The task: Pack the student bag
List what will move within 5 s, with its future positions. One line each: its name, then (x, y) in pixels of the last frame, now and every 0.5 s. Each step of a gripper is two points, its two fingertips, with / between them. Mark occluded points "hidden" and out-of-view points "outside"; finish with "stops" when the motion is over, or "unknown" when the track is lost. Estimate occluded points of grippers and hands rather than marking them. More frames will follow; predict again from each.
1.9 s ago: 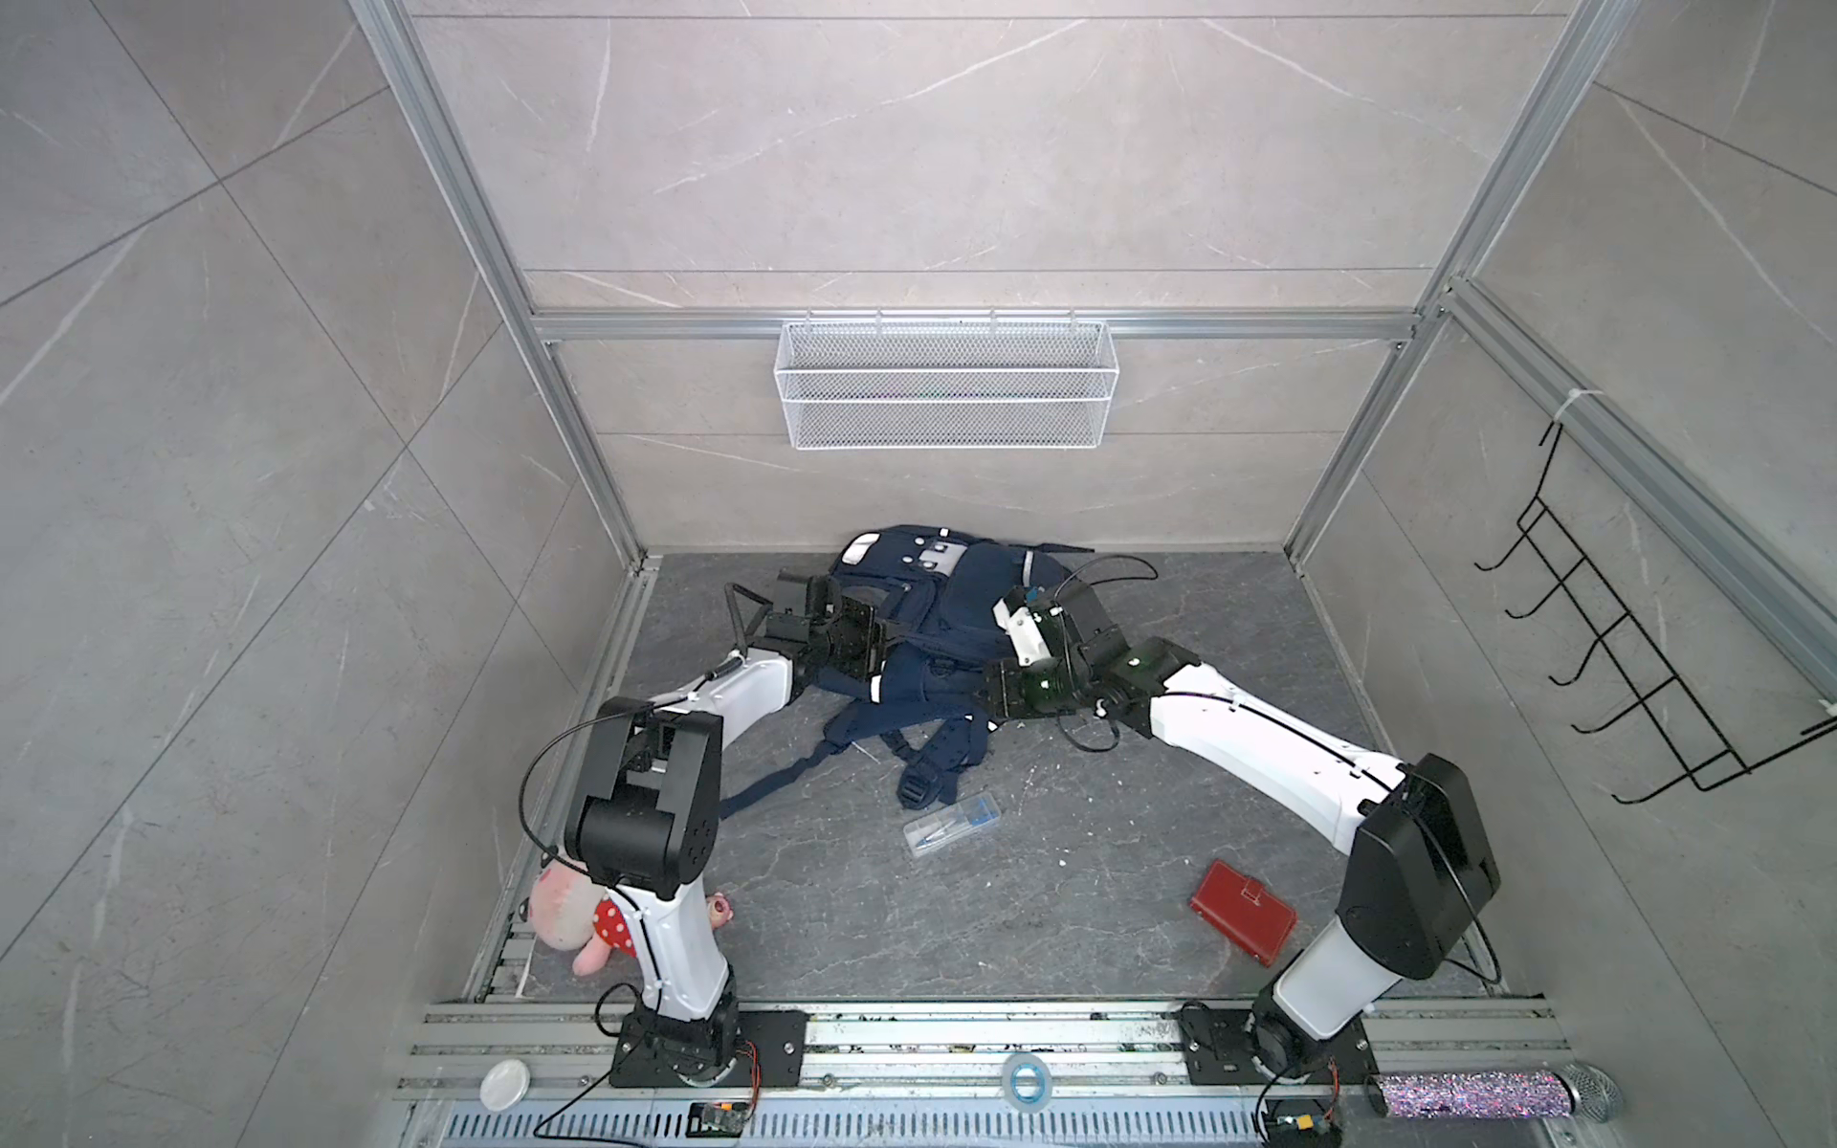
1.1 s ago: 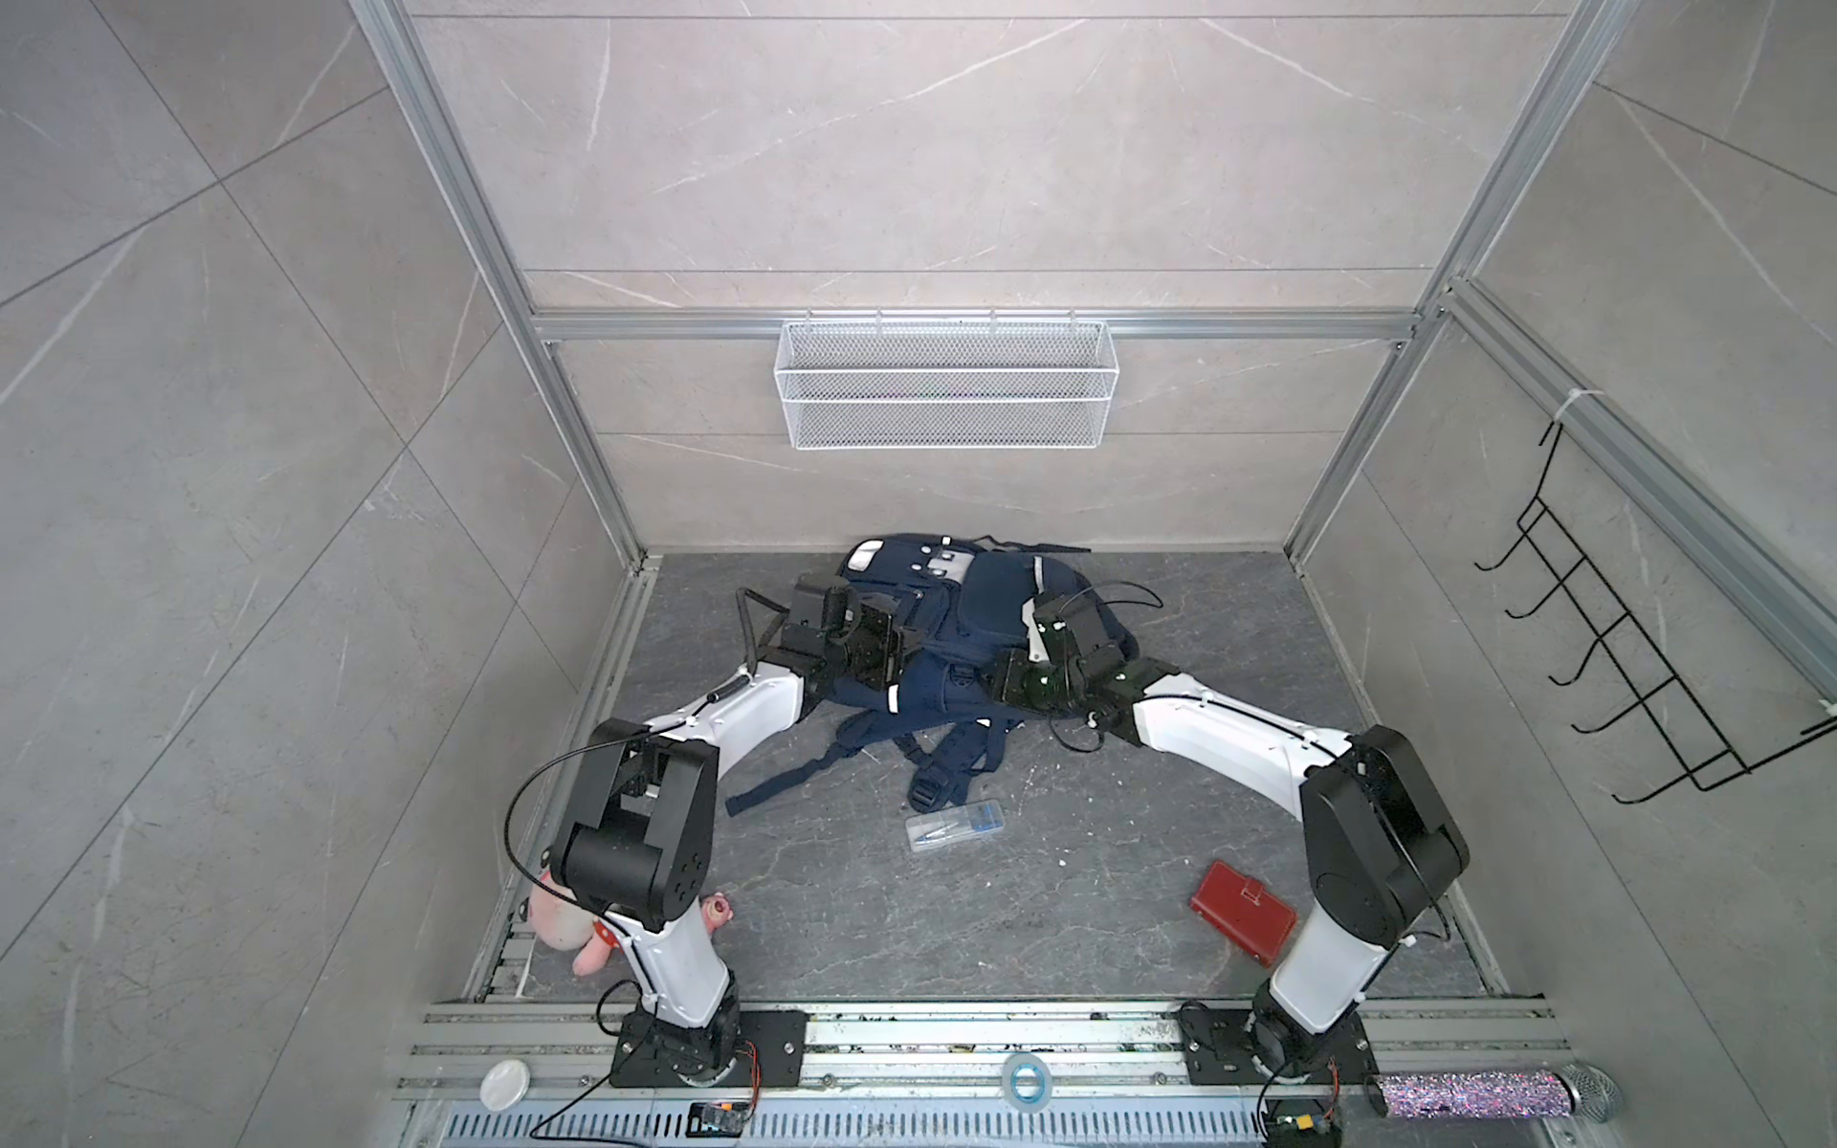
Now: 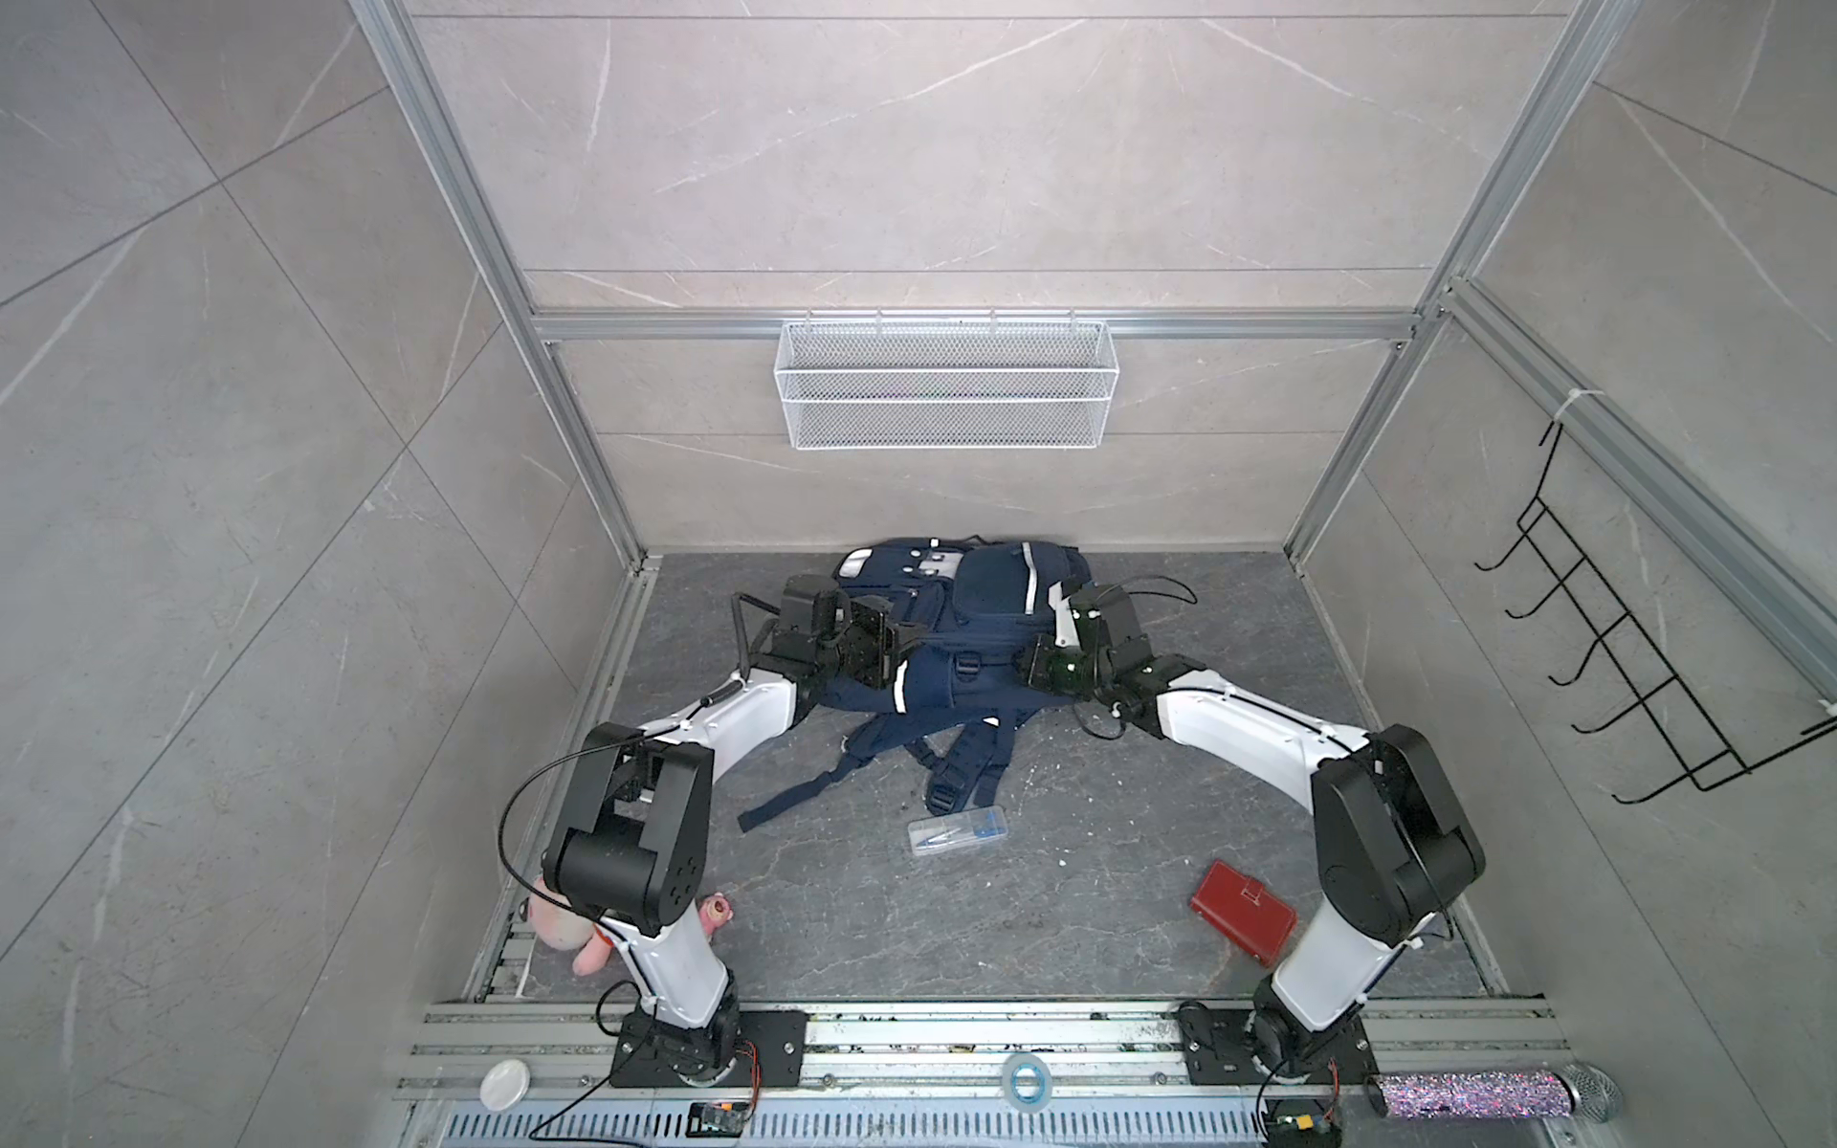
navy blue backpack: (953, 631) (919, 633) (876, 629) stops
robot's left gripper: (921, 631)/(922, 627) (887, 639)/(887, 635) (815, 624)/(815, 620) (813, 618)/(814, 615) (794, 657)/(810, 610) (861, 703)/(906, 672) (892, 692)/(917, 663) (905, 674)/(911, 657) (904, 649)/(905, 648) (883, 609)/(883, 607) (883, 597)/(883, 595)
robot's right gripper: (1016, 660)/(1017, 661) (1047, 662)/(1048, 662) (1102, 655)/(1102, 655) (967, 658)/(998, 648) (952, 666)/(980, 657) (986, 628)/(1018, 635) (998, 619)/(1030, 627) (1008, 637)/(1042, 646) (1011, 622)/(1046, 626) (975, 596)/(1003, 586) (958, 627)/(982, 617)

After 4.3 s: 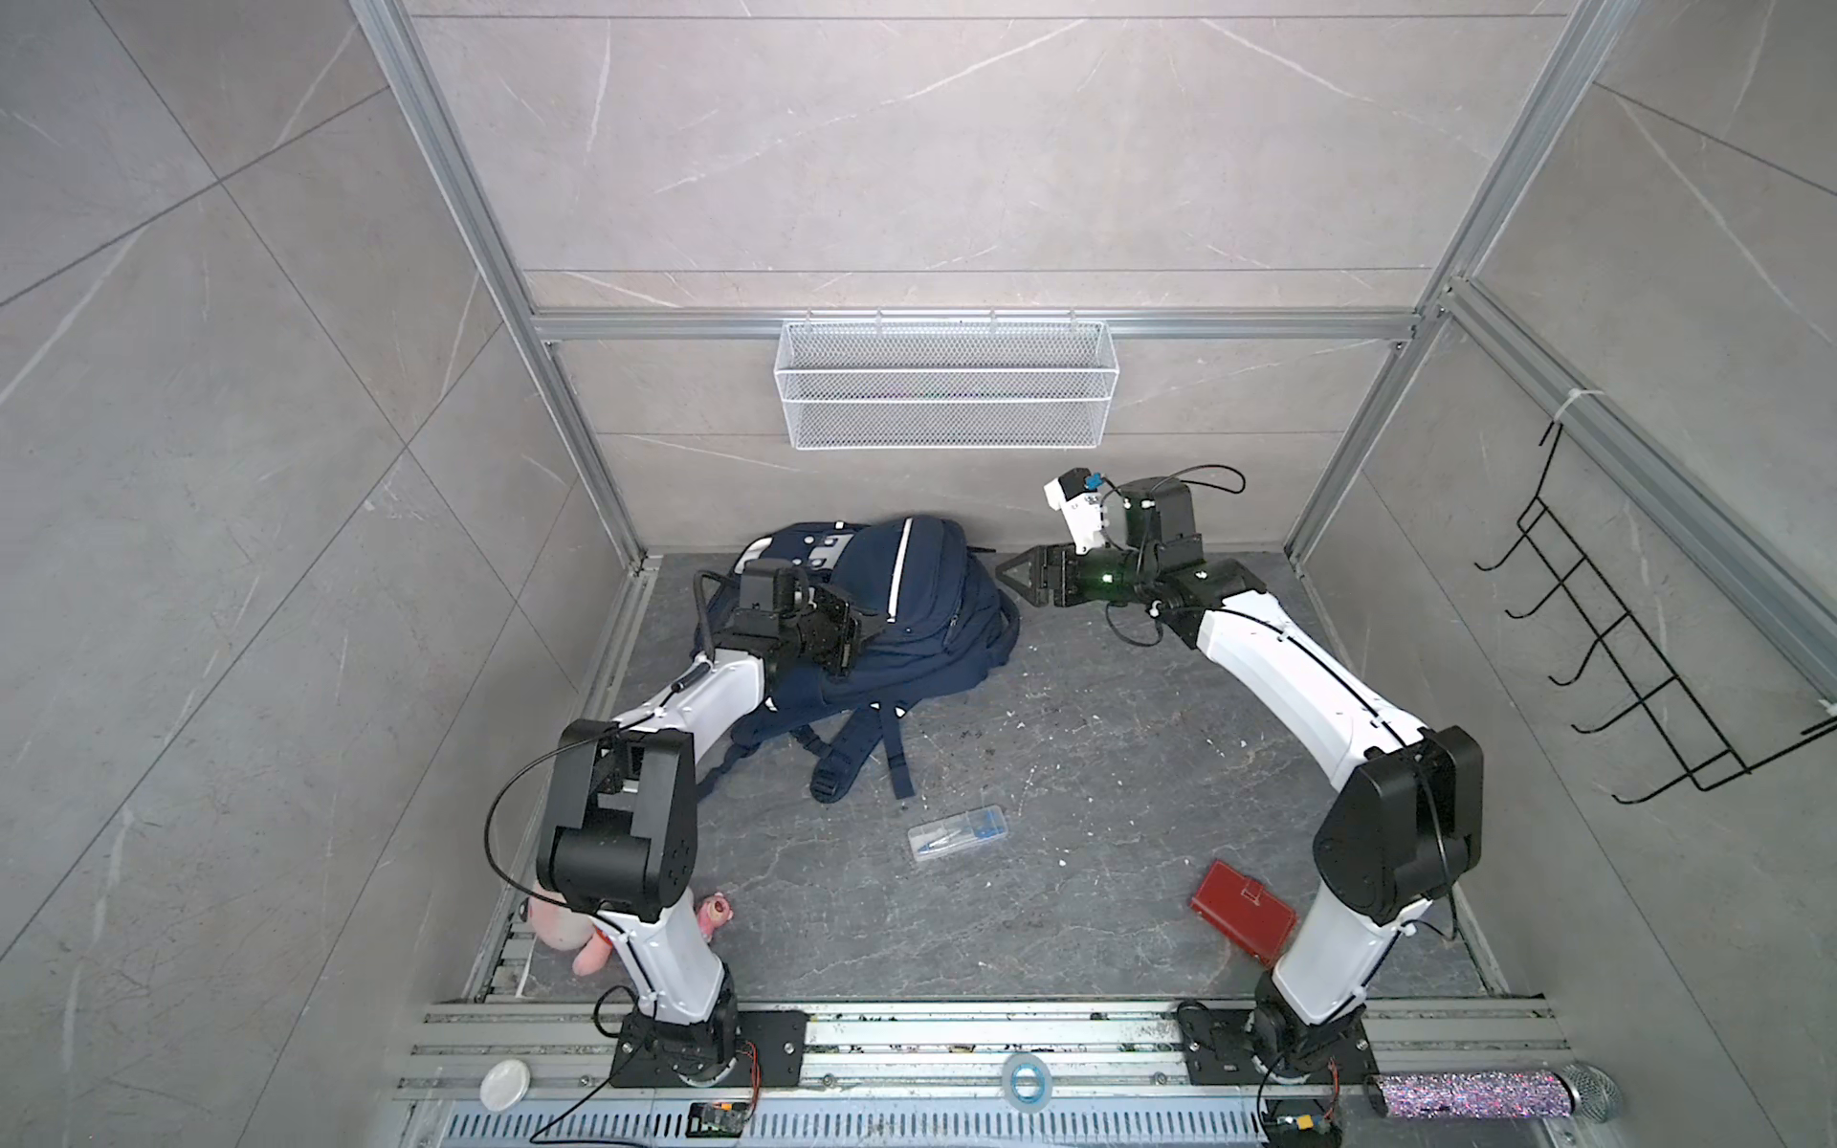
navy blue backpack: (864, 620) (867, 623) (873, 623) (873, 625) (873, 626) (873, 629) (864, 651) (858, 669) (898, 640) (887, 637) (867, 629)
robot's left gripper: (885, 619)/(885, 617) (883, 602)/(883, 600) (883, 594)/(883, 592) (883, 594)/(883, 592) (884, 597)/(884, 595) (881, 609)/(881, 607) (875, 640)/(876, 639) (855, 661)/(856, 660) (814, 635)/(850, 601) (809, 711)/(859, 666) (854, 713)/(874, 677)
robot's right gripper: (997, 575)/(1028, 568) (949, 632)/(973, 621) (949, 613)/(969, 604) (942, 614)/(952, 610) (953, 624)/(959, 620) (963, 625)/(964, 623) (982, 625)/(983, 624) (1000, 633)/(1002, 633) (1021, 679)/(1023, 678) (945, 684)/(947, 683) (907, 715)/(909, 714)

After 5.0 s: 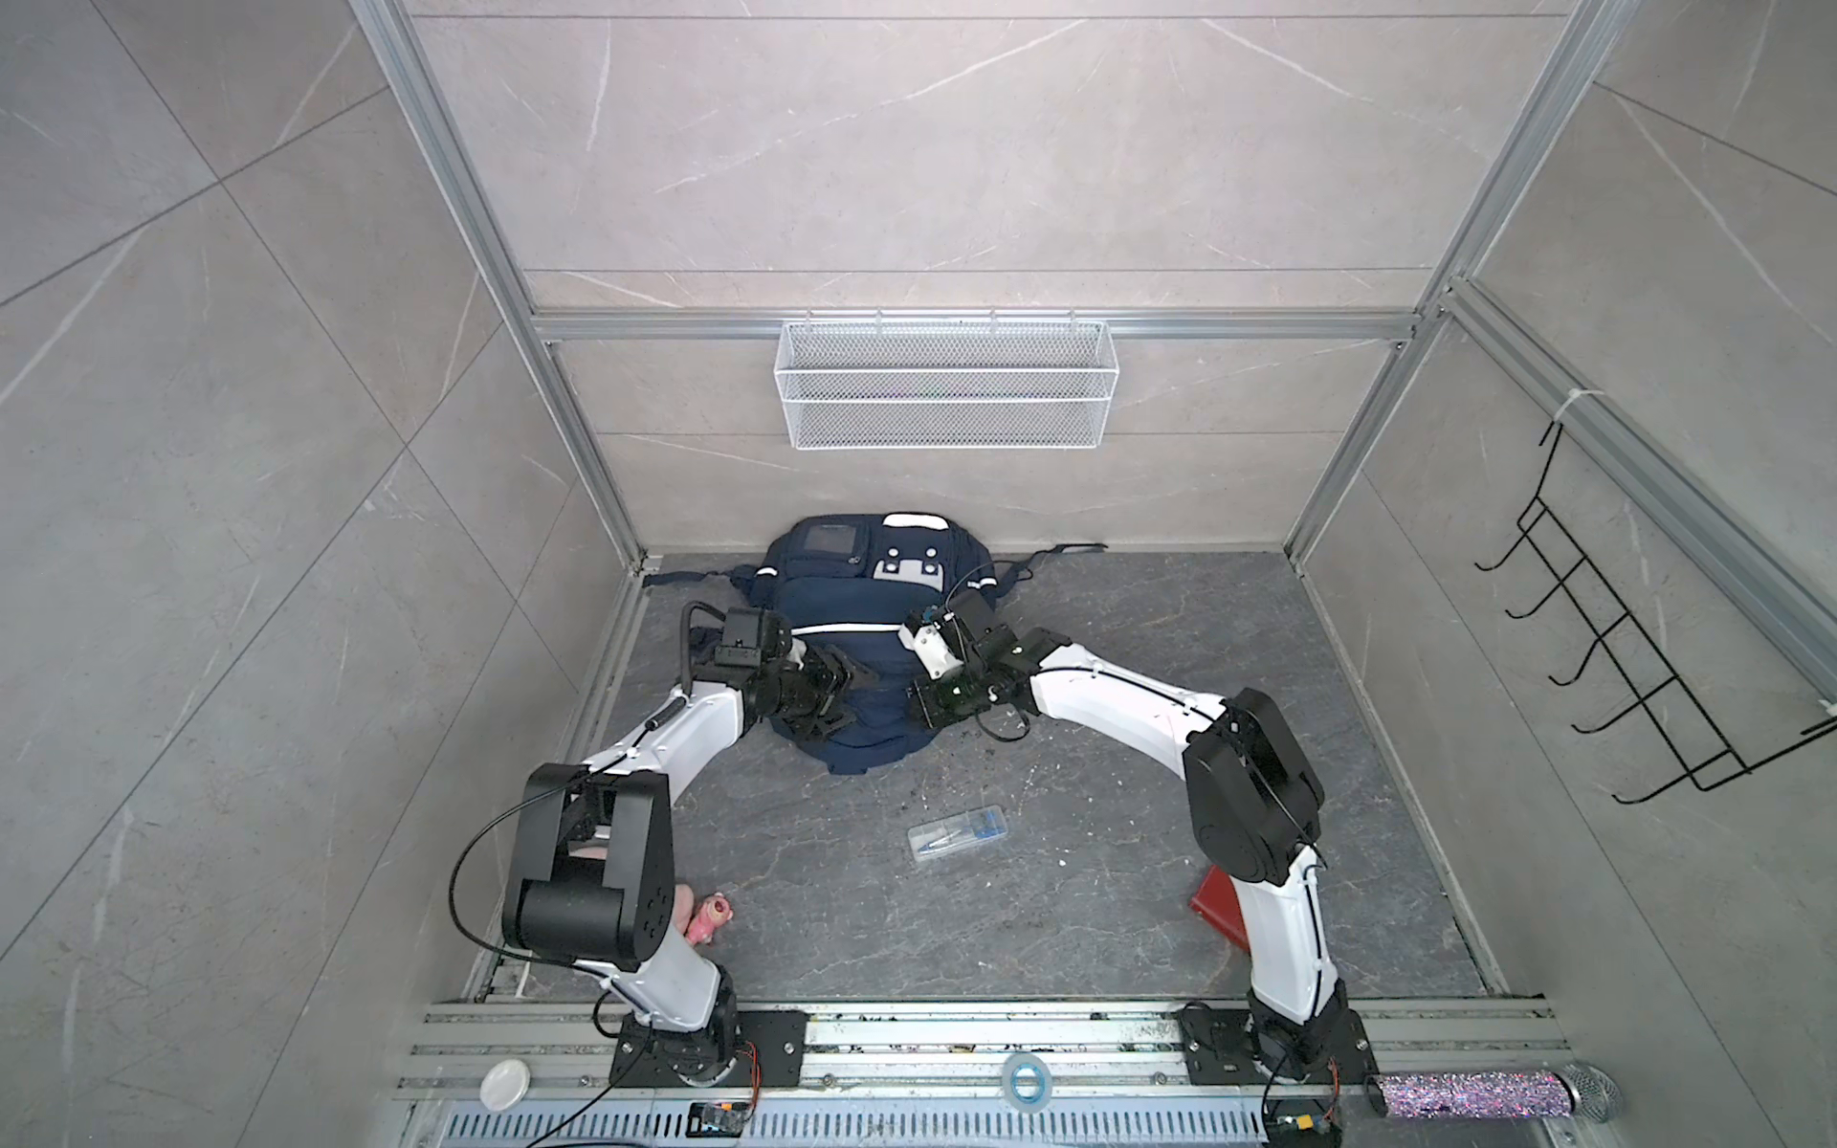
robot's left gripper: (854, 713)/(874, 677) (853, 695)/(853, 695) (838, 704)/(838, 703) (827, 712)/(827, 711) (820, 713)/(821, 712) (817, 717)/(820, 710) (783, 743)/(816, 699) (770, 705)/(806, 666) (780, 708)/(809, 675) stops
robot's right gripper: (907, 714)/(909, 714) (906, 718)/(908, 717) (950, 678)/(952, 677) (963, 653)/(965, 652) (967, 666)/(979, 662) (932, 660)/(971, 629) (924, 685)/(954, 652) (915, 702)/(937, 667) (917, 703)/(929, 681) (922, 720)/(931, 704) (921, 715)/(940, 681)

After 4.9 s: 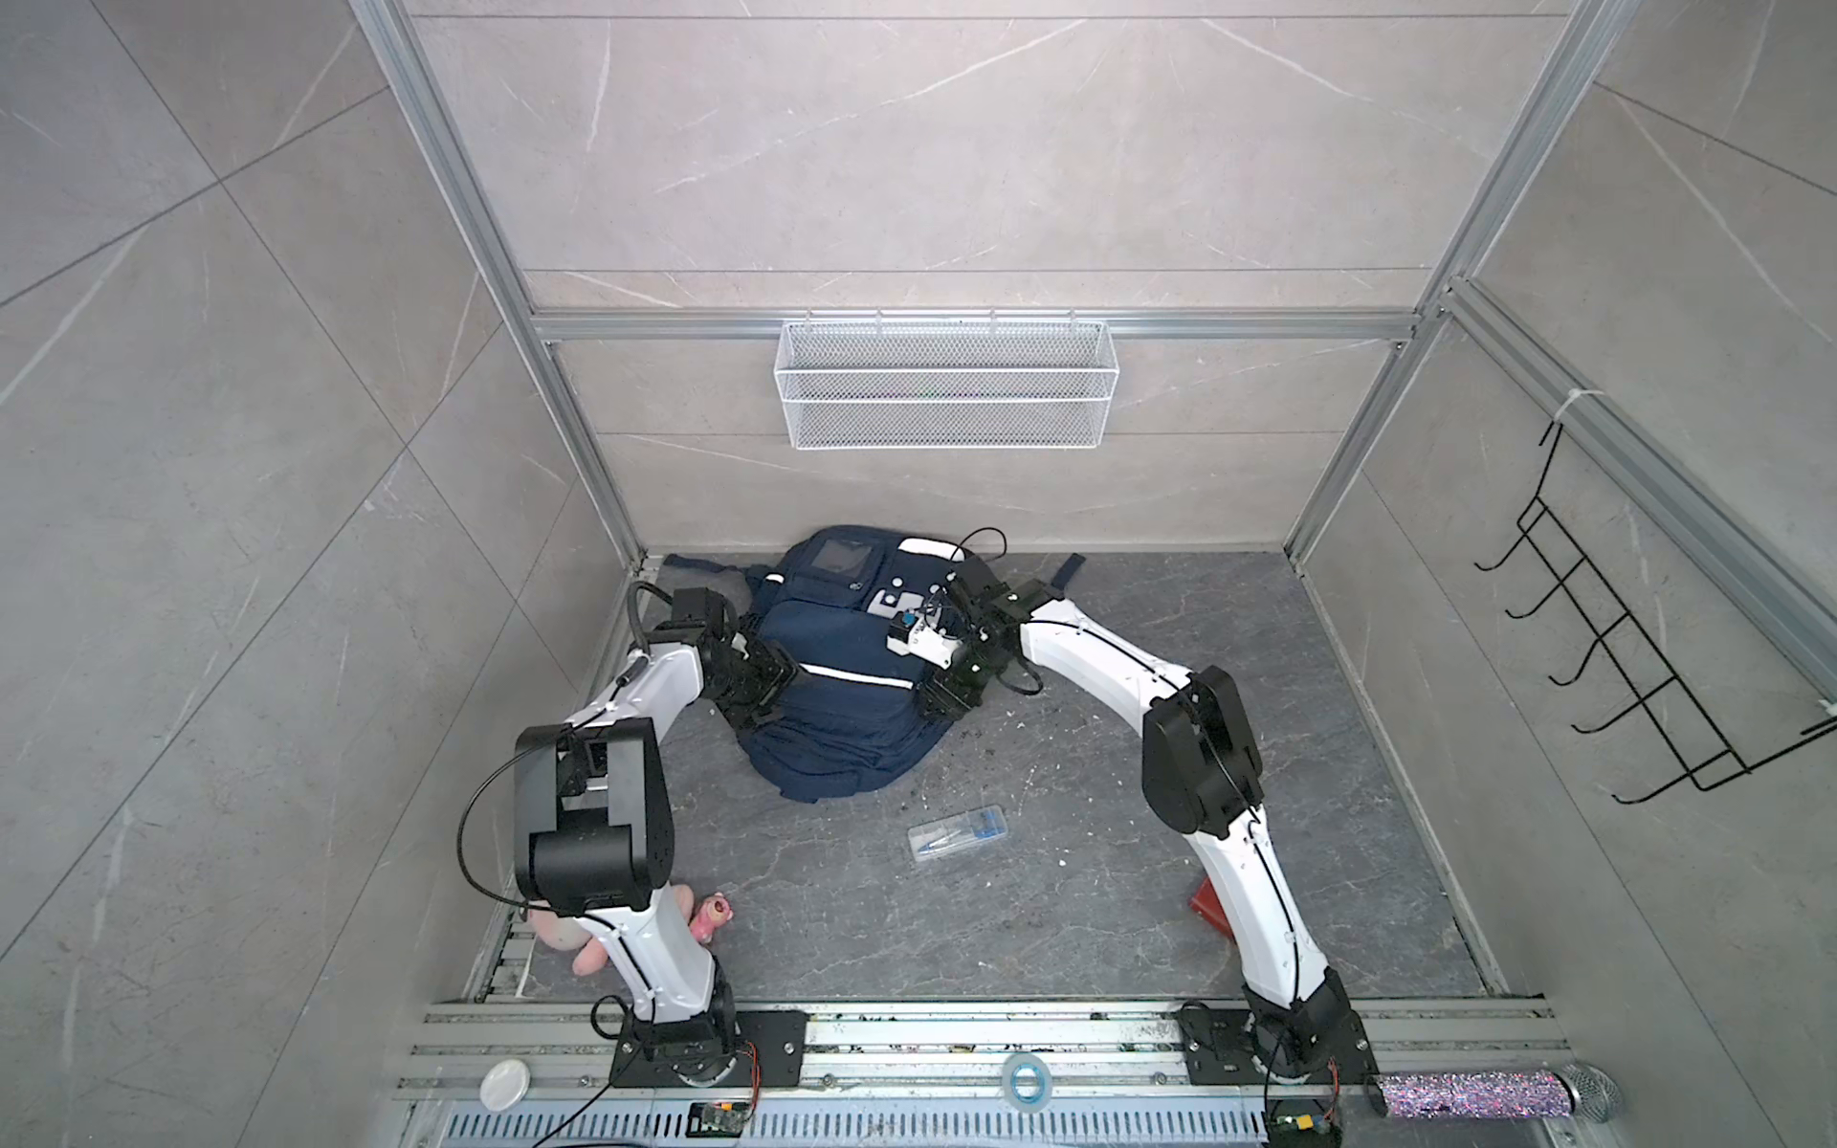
navy blue backpack: (850, 660) (850, 660) (850, 660) (850, 660) (850, 660) (850, 660) (852, 660) (861, 662) (877, 662) (902, 660) (910, 661)
robot's left gripper: (784, 714)/(811, 681) (784, 716)/(813, 684) (783, 712)/(813, 681) (785, 713)/(815, 683) (785, 712)/(816, 682) (785, 712)/(816, 681) (785, 712)/(816, 681) (789, 715)/(817, 685) (814, 715)/(850, 700) (863, 649)/(896, 641) (907, 673)/(939, 675)
robot's right gripper: (921, 716)/(935, 692) (915, 680)/(935, 644) (911, 694)/(932, 657) (928, 691)/(948, 659) (923, 694)/(937, 669) (920, 701)/(931, 680) (915, 706)/(923, 691) (932, 709)/(932, 708) (970, 685)/(971, 684) (1001, 676)/(1002, 675) (1005, 680)/(1006, 680)

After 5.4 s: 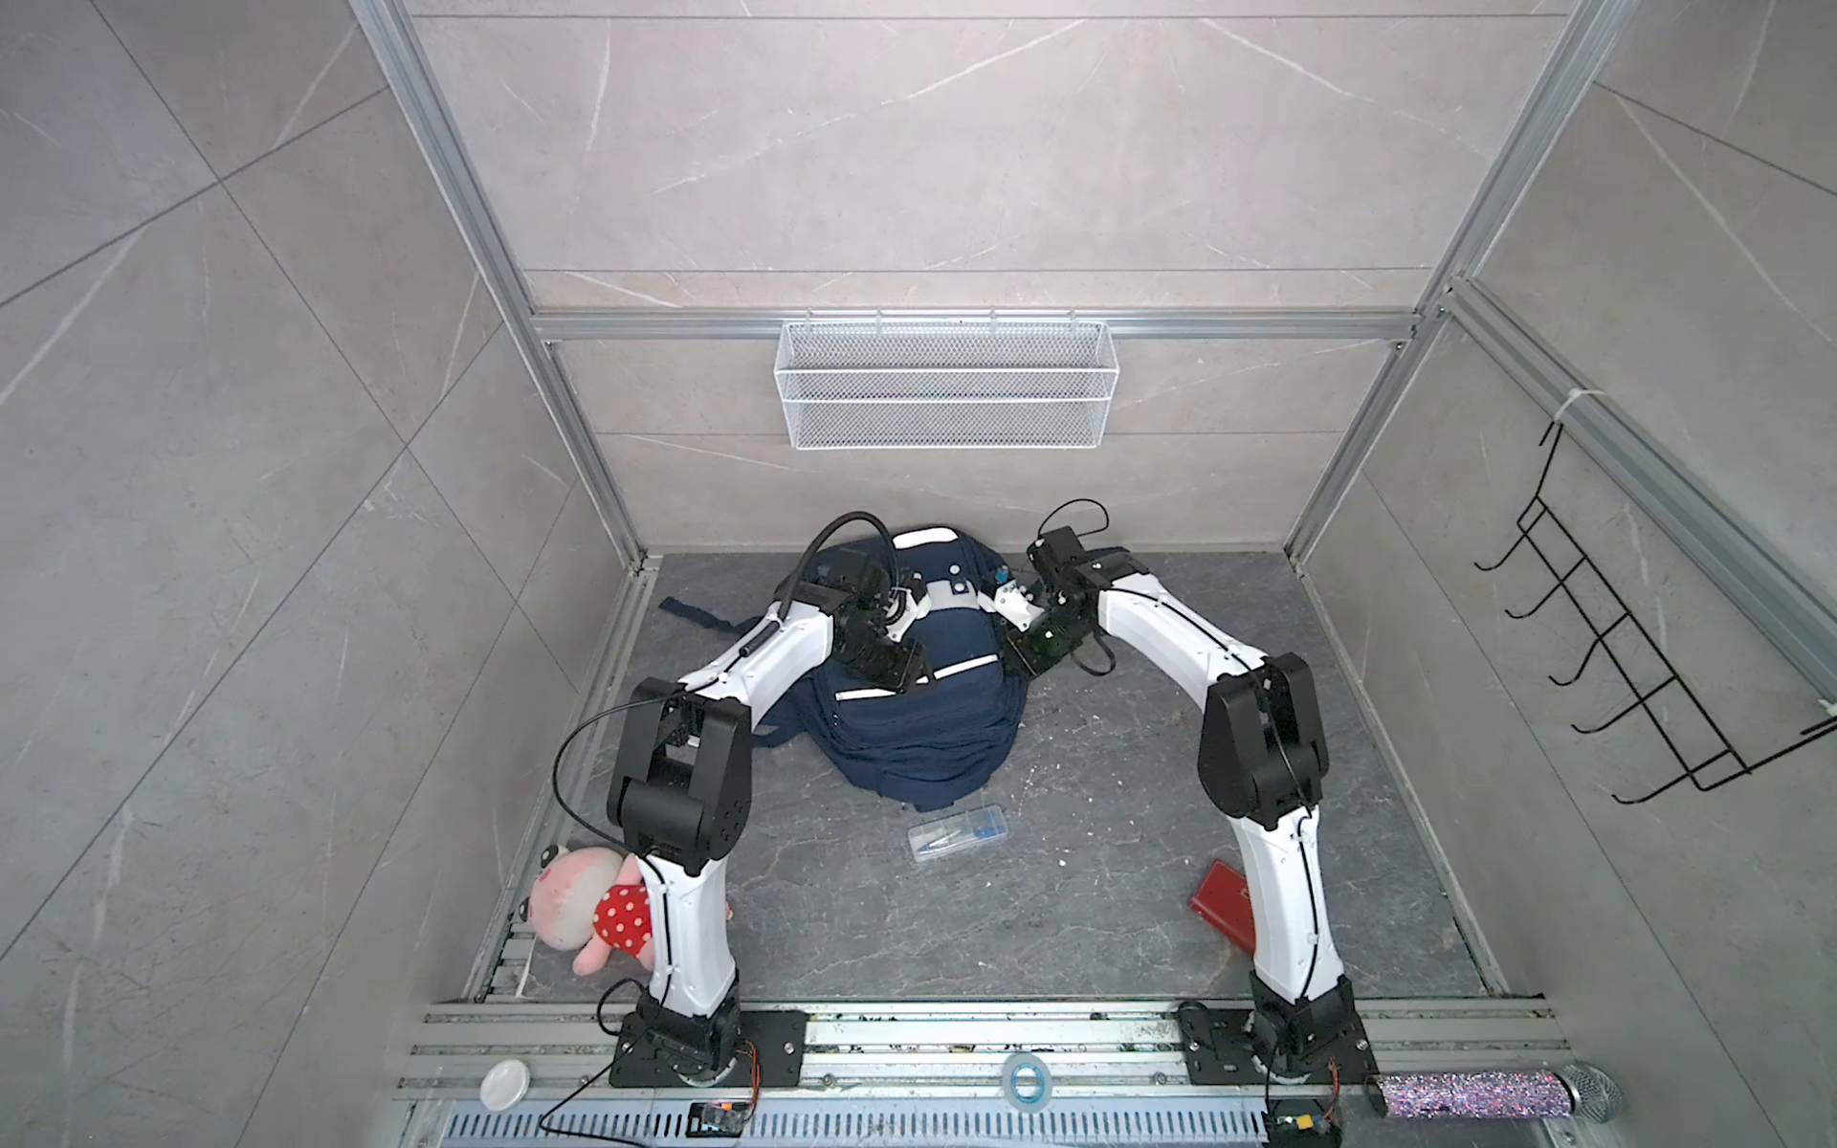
robot's left gripper: (916, 685)/(935, 688) (928, 687)/(928, 687) (924, 643)/(924, 643) (924, 642)/(924, 642) (898, 655)/(898, 655) (914, 653)/(914, 653) (917, 639)/(929, 626) (822, 665)/(849, 643) (856, 674)/(856, 674) (864, 659)/(864, 659) (857, 648)/(857, 647)
robot's right gripper: (1004, 671)/(1005, 670) (1004, 667)/(1005, 666) (1010, 678)/(1011, 677) (964, 698)/(966, 697) (912, 720)/(913, 719) (954, 708)/(955, 707) (997, 646)/(998, 646) (994, 626)/(996, 625) (989, 616)/(990, 616) (978, 682)/(979, 680) (933, 713)/(934, 712)

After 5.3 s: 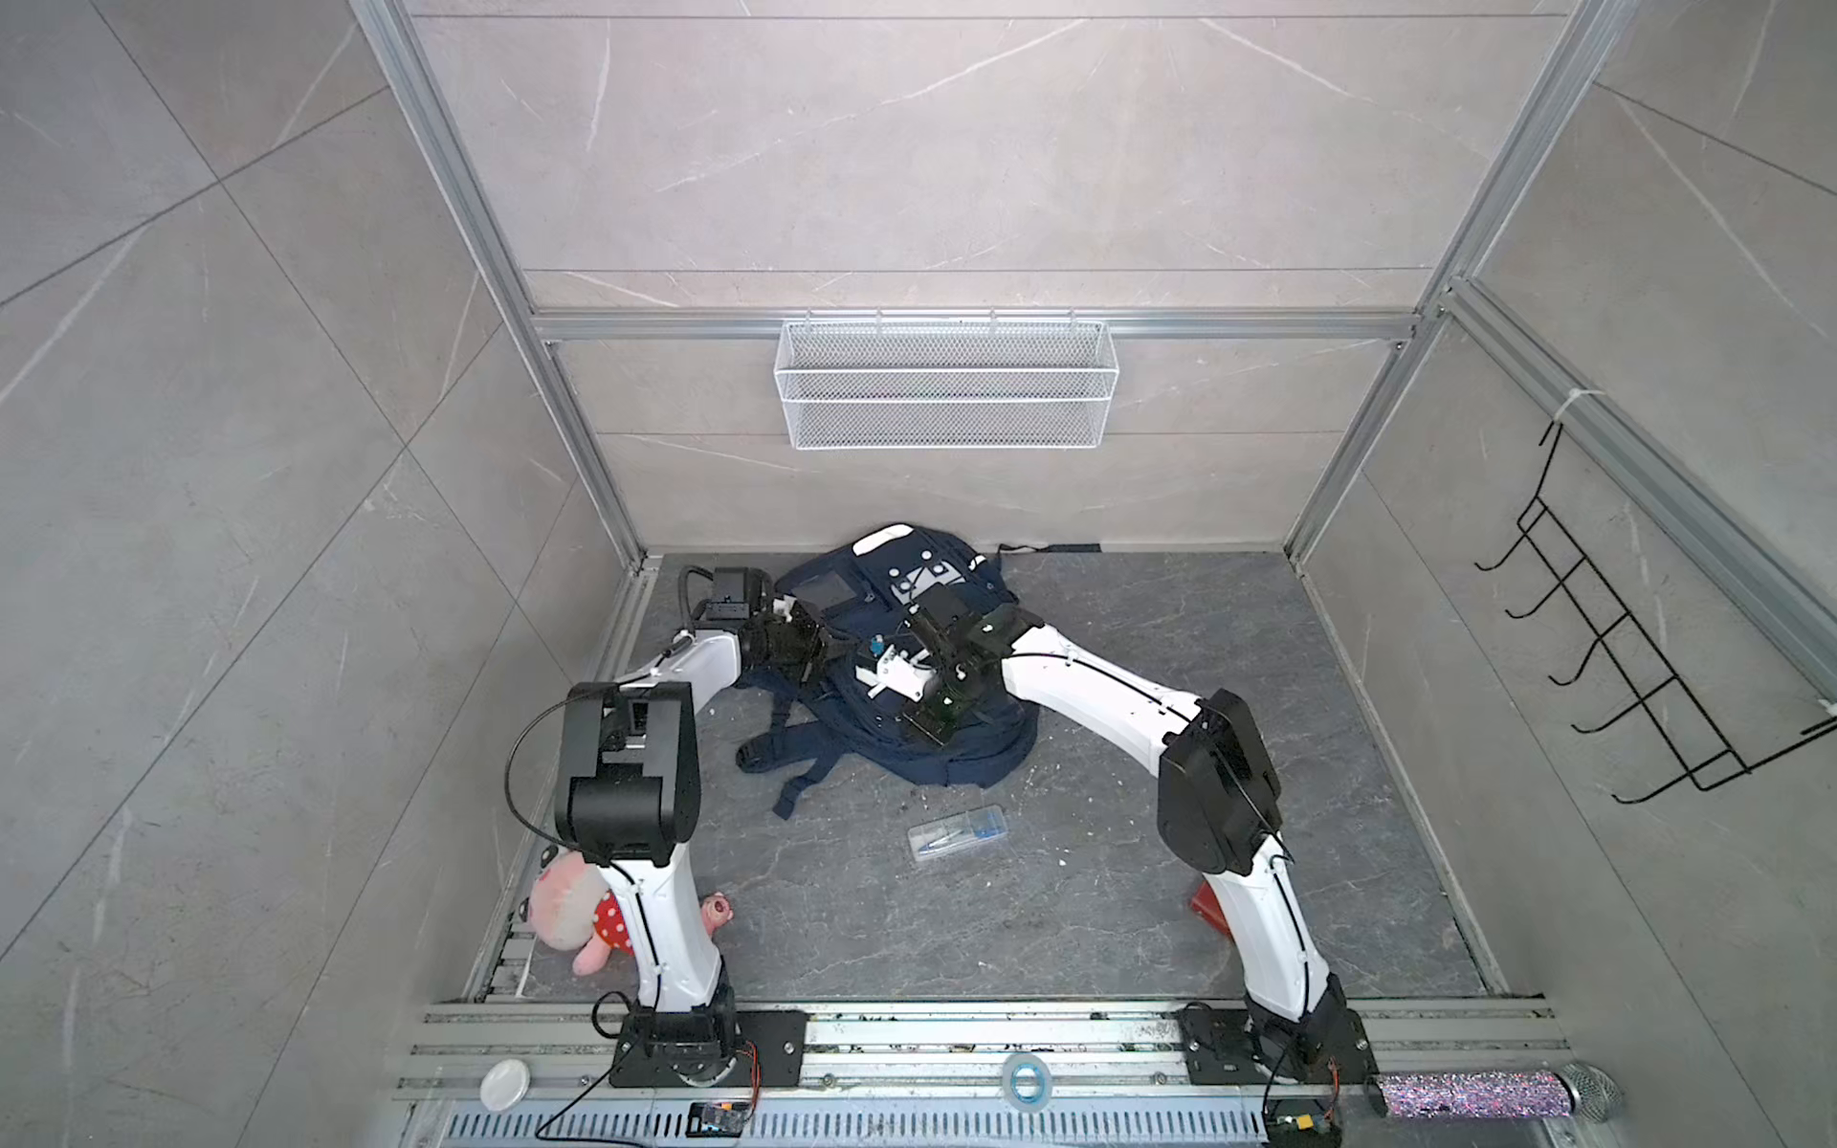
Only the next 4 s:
robot's left gripper: (858, 645)/(858, 644) (856, 642)/(856, 641) (878, 655)/(878, 654) (900, 649)/(900, 648) (906, 652)/(906, 652) (878, 658)/(917, 631) (903, 770)/(959, 791) (936, 808)/(983, 853) (932, 815)/(969, 861)
robot's right gripper: (904, 739)/(905, 738) (885, 735)/(886, 734) (942, 713)/(943, 713) (937, 712)/(938, 712) (923, 711)/(930, 709) (973, 657)/(1007, 657) (1076, 665)/(1129, 692) (1096, 705)/(1152, 740) (1097, 714)/(1154, 749)

